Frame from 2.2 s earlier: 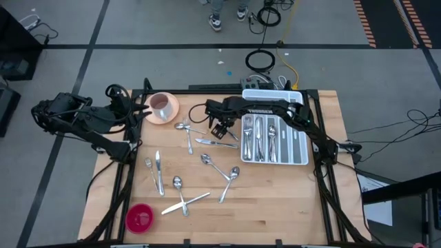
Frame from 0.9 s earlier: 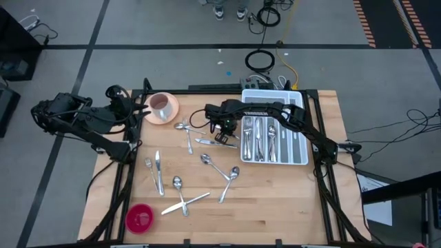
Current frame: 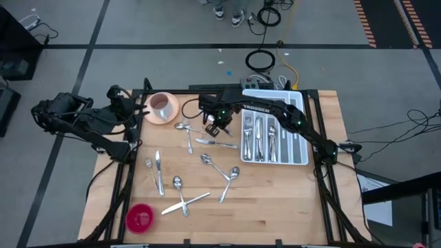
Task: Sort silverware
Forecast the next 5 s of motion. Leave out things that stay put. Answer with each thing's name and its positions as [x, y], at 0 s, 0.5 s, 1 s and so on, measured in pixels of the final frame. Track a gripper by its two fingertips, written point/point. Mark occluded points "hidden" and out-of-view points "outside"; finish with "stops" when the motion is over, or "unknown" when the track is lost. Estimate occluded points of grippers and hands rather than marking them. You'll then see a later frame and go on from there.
silver table knife: [219, 124] [227, 106] [241, 84] [253, 76] [265, 69] [272, 73] [272, 93] [268, 107] [264, 122] [260, 134] [260, 138]
robot's right gripper: [221, 126]/[221, 126] [224, 112]/[224, 112] [246, 93]/[246, 93] [260, 85]/[260, 85] [268, 78]/[268, 78] [279, 81]/[279, 81] [271, 107]/[271, 107] [259, 126]/[259, 126] [257, 136]/[257, 136] [259, 139]/[259, 139] [259, 143]/[260, 143]

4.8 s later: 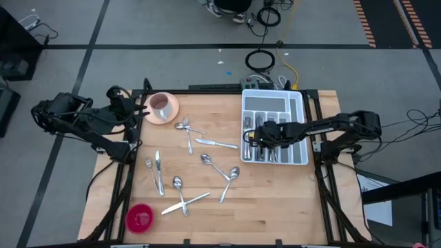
robot's right gripper: [260, 143]/[260, 143] [258, 143]/[261, 143] [254, 142]/[260, 143] [256, 140]/[262, 139] [259, 136]/[265, 134] [246, 128]/[252, 123] [226, 129]/[228, 122] [216, 159]/[219, 152] [209, 166]/[214, 158] [211, 169]/[215, 161] [215, 166]/[215, 166]

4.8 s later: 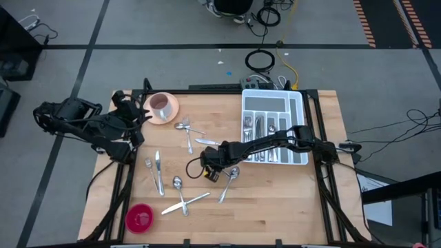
large silver spoon: [216, 166] [216, 163] [211, 161] [210, 151] [213, 143] [215, 139] [218, 135] [214, 136] [202, 144] [199, 150] [221, 145]
robot's right gripper: [214, 166]/[215, 165] [212, 166]/[212, 166] [204, 160]/[204, 160] [204, 148]/[204, 148] [210, 140]/[210, 140] [229, 128]/[229, 128] [231, 125]/[231, 125] [204, 130]/[204, 130] [199, 144]/[199, 144] [188, 150]/[188, 150] [212, 142]/[212, 142]

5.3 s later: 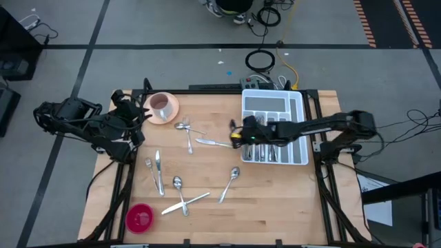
large silver spoon: [243, 137] [265, 138] [271, 139] [272, 143] stops
robot's left gripper: [150, 110]/[152, 115] [150, 108]/[153, 113] [150, 108]/[153, 113] [151, 108]/[153, 113] [151, 108]/[153, 113] [151, 108]/[153, 113] [151, 108]/[153, 113] [151, 108]/[154, 112] [181, 122]/[182, 127] [193, 116]/[193, 120] [186, 128]/[185, 131]
robot's right gripper: [235, 136]/[235, 136] [262, 137]/[262, 137] [268, 137]/[268, 137] [270, 139]/[270, 139] [273, 139]/[273, 139] [270, 139]/[274, 139] [268, 138]/[272, 138] [268, 134]/[272, 133] stops

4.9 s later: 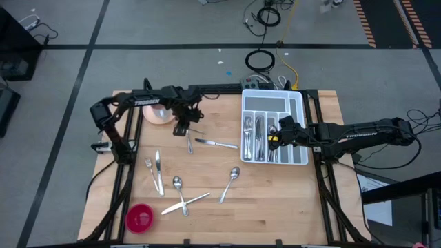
slender silver spoon: [189, 128] [188, 127] [188, 127] [187, 126] [186, 126] [185, 125] [188, 120] [213, 102] [237, 84] [235, 80] [234, 75]
robot's left gripper: [188, 125]/[187, 129] [183, 127]/[182, 131] [186, 120]/[185, 124] [184, 123]/[183, 127] [182, 126]/[182, 126] [179, 128]/[179, 128] [184, 130]/[184, 130] [219, 114]/[219, 114] [243, 82]/[243, 82] [234, 63]/[234, 64] [239, 75]/[240, 75]
robot's right gripper: [267, 135]/[271, 133] [267, 136]/[270, 135] [267, 137]/[270, 135] [267, 137]/[270, 135] [267, 137]/[270, 135] [266, 137]/[270, 135] [267, 137]/[270, 135] [264, 129]/[267, 127] [263, 112]/[266, 111] [271, 89]/[272, 87] [263, 87]/[262, 85]

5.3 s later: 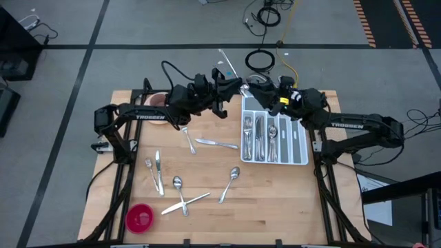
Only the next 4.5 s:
slender silver spoon: [234, 73] [236, 72] [242, 77] [244, 88] [285, 114] [271, 141] [271, 141] [272, 141] [279, 143] [281, 145]
robot's left gripper: [241, 79]/[241, 80] [242, 81]/[242, 81] [244, 85]/[244, 89] [235, 90]/[235, 99] [216, 98]/[216, 108] [210, 110]/[209, 119] [208, 114]/[207, 123] stops
robot's right gripper: [249, 87]/[247, 83] [244, 89]/[243, 87] [243, 90]/[243, 90] [254, 96]/[254, 96] [281, 114]/[281, 114] [285, 132]/[285, 132] [280, 126]/[280, 126] [283, 121]/[283, 121] [289, 132]/[289, 132] [287, 131]/[287, 131]

